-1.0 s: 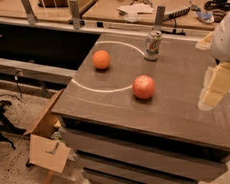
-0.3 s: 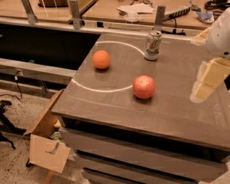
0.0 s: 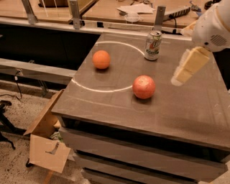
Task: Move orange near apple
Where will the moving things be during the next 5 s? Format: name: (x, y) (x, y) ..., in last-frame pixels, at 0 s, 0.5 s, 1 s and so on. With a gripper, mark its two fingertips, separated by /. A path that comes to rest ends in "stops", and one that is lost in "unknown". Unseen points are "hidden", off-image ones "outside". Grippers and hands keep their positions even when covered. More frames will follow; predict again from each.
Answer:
orange: (101, 60) (101, 60) (101, 60) (101, 60) (101, 60) (101, 60) (101, 60) (102, 57) (104, 49) (122, 41) (145, 46)
robot gripper: (176, 83)/(181, 32) (159, 73)/(170, 27) (157, 73)/(169, 27) (136, 71)/(148, 29) (114, 68)/(128, 30) (100, 68)/(113, 35) (95, 69)/(105, 38) (99, 68)/(103, 47) (103, 59)/(105, 44) (123, 51)/(123, 36) (147, 56)/(146, 40)

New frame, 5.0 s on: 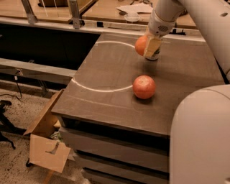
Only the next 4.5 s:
orange: (145, 46) (152, 52) (156, 59) (160, 66) (164, 71) (165, 70) (168, 69) (190, 77) (229, 94) (229, 86)
robot gripper: (147, 56)/(146, 40) (156, 62)/(152, 46) (162, 69)/(155, 54) (167, 75)/(158, 60) (171, 79)/(160, 65) (175, 80)/(158, 61) (185, 82)/(153, 51) (201, 76)/(180, 38) (224, 65)/(217, 20) (224, 65)/(217, 20)

